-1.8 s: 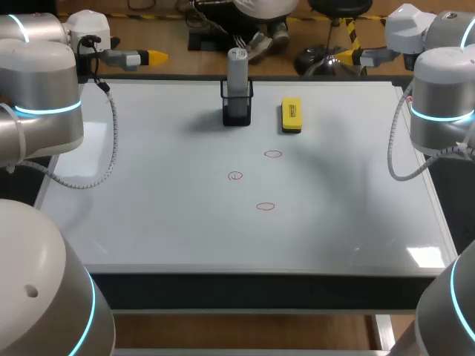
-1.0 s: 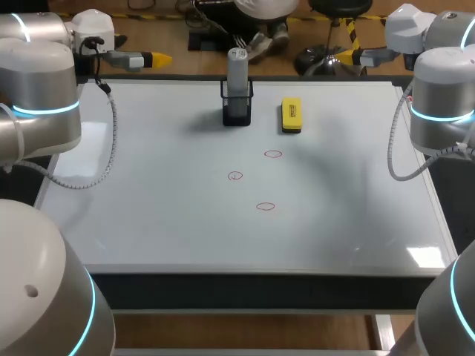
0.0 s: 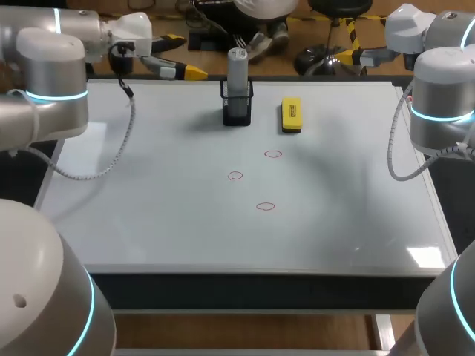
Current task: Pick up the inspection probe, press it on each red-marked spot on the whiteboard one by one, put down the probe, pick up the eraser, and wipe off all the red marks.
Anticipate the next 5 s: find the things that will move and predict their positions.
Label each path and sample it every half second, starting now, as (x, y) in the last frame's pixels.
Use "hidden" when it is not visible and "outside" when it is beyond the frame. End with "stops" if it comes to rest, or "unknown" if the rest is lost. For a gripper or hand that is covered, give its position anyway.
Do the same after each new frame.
grey cylindrical inspection probe: (237, 83) (237, 83) (237, 83) (237, 81) (236, 80) (236, 77) (237, 66) (234, 48) (212, 39) (180, 47) (159, 61)
robot's left gripper: (195, 55) (217, 58) (235, 66) (243, 69) (241, 68) (238, 66) (240, 56) (238, 36) (216, 21) (183, 34) (154, 53)

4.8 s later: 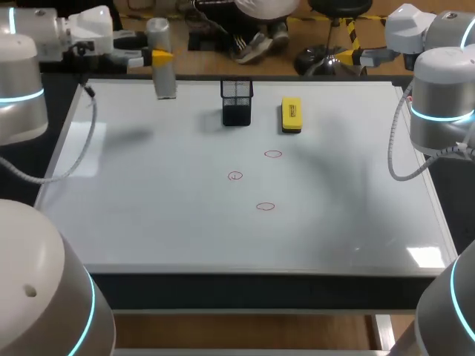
grey cylindrical inspection probe: (162, 59) (156, 64) (150, 70) (146, 73) stops
robot's left gripper: (163, 46) (148, 60) stops
robot's right gripper: (360, 40) (360, 40) (360, 40) (343, 52) (333, 66) (336, 66) (334, 64) (326, 74) (312, 85) (308, 88) (306, 87)

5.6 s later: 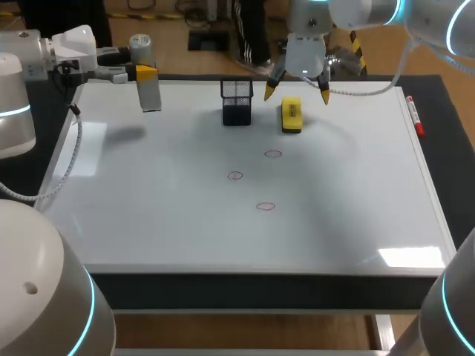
grey cylindrical inspection probe: (146, 73) (146, 73) (146, 73) (146, 73) (146, 73) (146, 73) (146, 73) (149, 78) (154, 86) (180, 112) (206, 133)
yellow whiteboard eraser: (292, 115) (292, 115) (292, 115) (296, 112) (325, 112) (350, 121) (373, 131) (379, 135) stops
robot's left gripper: (147, 60) (147, 60) (147, 60) (147, 60) (147, 60) (147, 60) (147, 60) (147, 60) (156, 74) (182, 97) (209, 123)
robot's right gripper: (297, 102) (293, 110) (293, 114) (296, 112) (329, 111) (363, 126) (380, 134) stops

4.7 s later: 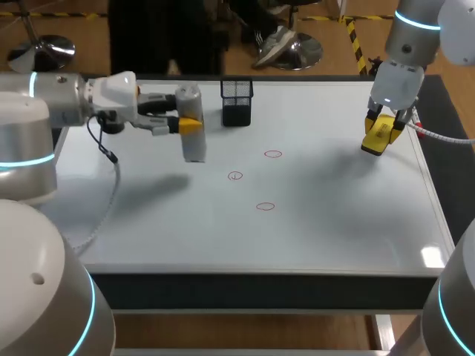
grey cylindrical inspection probe: (191, 123) (215, 139) (229, 143) (232, 145) (234, 145) (232, 144) (212, 134) (178, 142) (142, 155) (119, 165) (115, 165)
robot's left gripper: (193, 110) (218, 127) (233, 132) (235, 134) (237, 135) (236, 134) (216, 123) (181, 130) (145, 142) (120, 152) (115, 153)

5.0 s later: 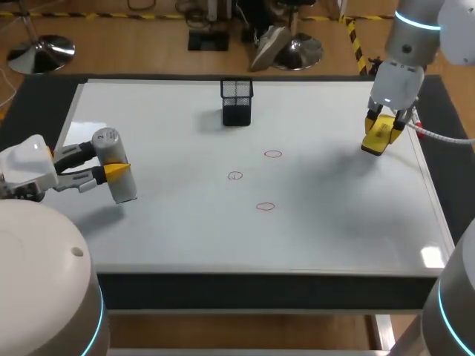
yellow whiteboard eraser: (379, 135) (352, 136) (301, 147) (262, 155) (240, 161) (223, 166) (222, 169) (226, 168) (234, 166) (252, 168) (287, 161)
robot's right gripper: (381, 135) (354, 136) (302, 149) (258, 157) (230, 163) (221, 166) (221, 168) (223, 170) (235, 167) (253, 168) (269, 152)

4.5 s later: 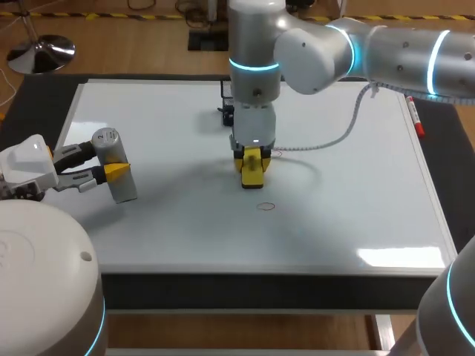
grey cylindrical inspection probe: (115, 165) (115, 165) (115, 165) (115, 165) (115, 165) (115, 165) (118, 164) (161, 142) (210, 127) (252, 124) (265, 123)
yellow whiteboard eraser: (252, 168) (287, 161) (323, 154) (355, 150) (373, 155) (391, 159) stops
robot's left gripper: (115, 153) (115, 153) (115, 153) (115, 153) (115, 153) (115, 153) (118, 152) (162, 129) (215, 115) (258, 113) (280, 113)
robot's right gripper: (253, 168) (269, 152) (313, 143) (362, 152) (388, 160) stops

